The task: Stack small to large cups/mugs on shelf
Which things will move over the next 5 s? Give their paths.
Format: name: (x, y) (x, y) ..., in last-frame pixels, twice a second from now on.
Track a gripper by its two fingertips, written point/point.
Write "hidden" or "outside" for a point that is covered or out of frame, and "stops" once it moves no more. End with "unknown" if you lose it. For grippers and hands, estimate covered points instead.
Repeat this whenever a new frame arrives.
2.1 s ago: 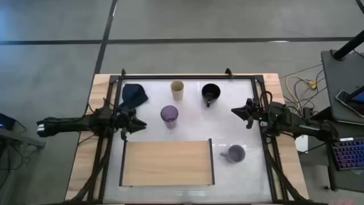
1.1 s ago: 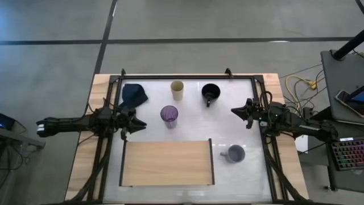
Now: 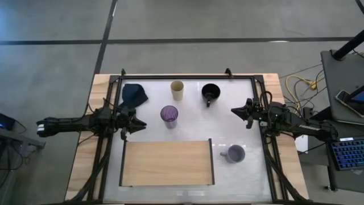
purple translucent tumbler: (169, 117) (169, 117) (169, 117) (169, 117) (169, 117) (169, 117) (169, 117) (169, 117) (169, 116) (155, 108) (137, 132)
robot's left gripper: (147, 126)/(147, 128) (147, 126)/(147, 128) (146, 113)/(145, 114) (113, 81)/(111, 83) (140, 87)/(143, 89) (160, 98)/(165, 104) (164, 97)/(169, 103) (165, 101)/(169, 106) (164, 104)/(167, 108) (147, 99)/(147, 100) (124, 122)/(124, 122)
robot's right gripper: (230, 110)/(230, 110) (230, 110)/(230, 110) (231, 110)/(231, 110) (236, 96)/(236, 96) (236, 96)/(236, 96) (233, 100)/(233, 100) stops

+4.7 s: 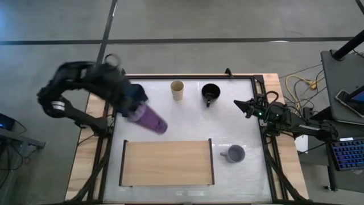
purple translucent tumbler: (147, 118) (130, 141) (132, 145) (134, 151) (132, 155) (131, 157) (131, 157) (131, 158) (131, 160) stops
robot's left gripper: (136, 108)/(136, 108) (123, 130)/(123, 130) (128, 135)/(128, 135) (130, 137)/(130, 137) (127, 148)/(127, 148) (128, 145)/(128, 145) (129, 146)/(129, 146) (131, 146)/(131, 146) (133, 150)/(133, 150) (133, 150)/(134, 153) (132, 150)/(132, 155)
robot's right gripper: (233, 101)/(233, 101) (231, 105)/(231, 105) (245, 93)/(245, 93) (195, 103)/(195, 103) (174, 132)/(174, 132) (156, 153)/(156, 153) (145, 162)/(145, 162) (143, 165)/(143, 165) (143, 165)/(143, 165) (144, 164)/(144, 164) (148, 157)/(148, 157)

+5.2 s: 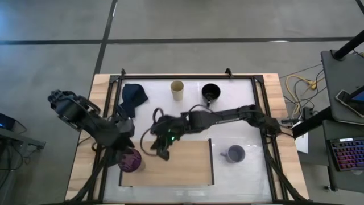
beige cup: (177, 91) (177, 91) (177, 91) (177, 91) (178, 91) (179, 93) (182, 99) (178, 116) (173, 141) (171, 152) (169, 155)
robot's left gripper: (134, 148)/(134, 152) (137, 122)/(136, 126) (139, 92)/(141, 96) (134, 80)/(136, 84) (133, 85)/(134, 88) (134, 89)/(135, 92) (131, 88)/(133, 91) (136, 84)/(137, 88) (149, 92)/(150, 95) (151, 98)/(151, 102) (155, 110)/(155, 113)
robot's right gripper: (151, 146)/(151, 146) (177, 97)/(178, 97) (179, 82)/(182, 80) (180, 80)/(185, 78) (179, 85)/(184, 83) (183, 87)/(185, 86) (185, 86)/(185, 86) (183, 105)/(183, 105) (174, 134)/(174, 134) (171, 137)/(171, 136) (167, 147)/(167, 146)

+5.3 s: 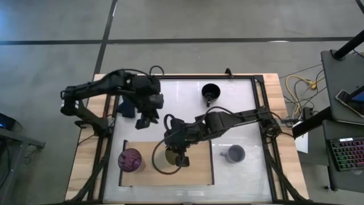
beige cup: (167, 157) (167, 157) (170, 158) (169, 157) (168, 156) (168, 156) (167, 157) (164, 161) (164, 162) (163, 162) (159, 163)
robot's left gripper: (159, 119)/(158, 122) (164, 131)/(163, 135) (166, 132)/(165, 136) (162, 124)/(161, 128) (161, 123)/(160, 127) (158, 122)/(157, 125) (148, 120)/(147, 124) (142, 119)/(141, 122) stops
robot's right gripper: (166, 150)/(166, 149) (164, 150)/(164, 149) (170, 151)/(170, 150) (172, 149)/(172, 147) (171, 149)/(171, 145) (182, 134)/(182, 133) (180, 144)/(180, 144) (172, 156)/(172, 156) (184, 146)/(184, 146) (176, 163)/(176, 163) (167, 160)/(167, 160)

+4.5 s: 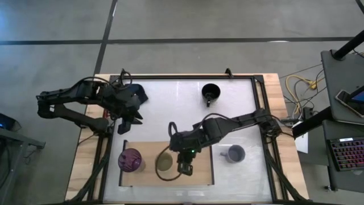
beige cup: (164, 162) (159, 163) (157, 163) stops
black mug: (211, 94) (211, 94) (211, 94) (211, 94) (211, 94) (212, 94) (213, 95) (213, 95) (213, 95) (213, 95) (206, 101)
robot's left gripper: (143, 119)/(142, 122) (143, 118)/(143, 122) (143, 118)/(142, 122) (144, 116)/(144, 120) (143, 102)/(143, 106) (144, 98)/(143, 101) (145, 97)/(145, 100) (146, 96)/(146, 100) stops
robot's right gripper: (177, 162)/(177, 162) (169, 160)/(169, 160) (178, 137)/(178, 137) (202, 88)/(205, 86) (214, 87)/(220, 85) (213, 92)/(219, 90) (213, 88)/(219, 86) (216, 93)/(221, 91) (218, 96)/(222, 95) (219, 95)/(219, 95) (212, 96)/(213, 96)

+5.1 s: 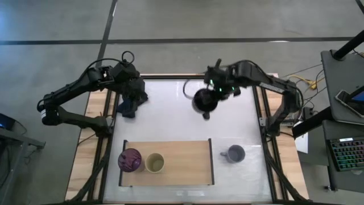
black mug: (205, 102) (193, 142) (189, 149) (185, 157) (189, 157) (195, 161) (195, 161) (198, 164) stops
robot's right gripper: (211, 101)/(211, 101) (202, 139)/(203, 138) (197, 155)/(197, 155) (192, 155)/(193, 155) (198, 156)/(199, 156) (203, 160)/(204, 159) (204, 161)/(205, 161) (207, 164)/(208, 164) (208, 160)/(209, 160) stops

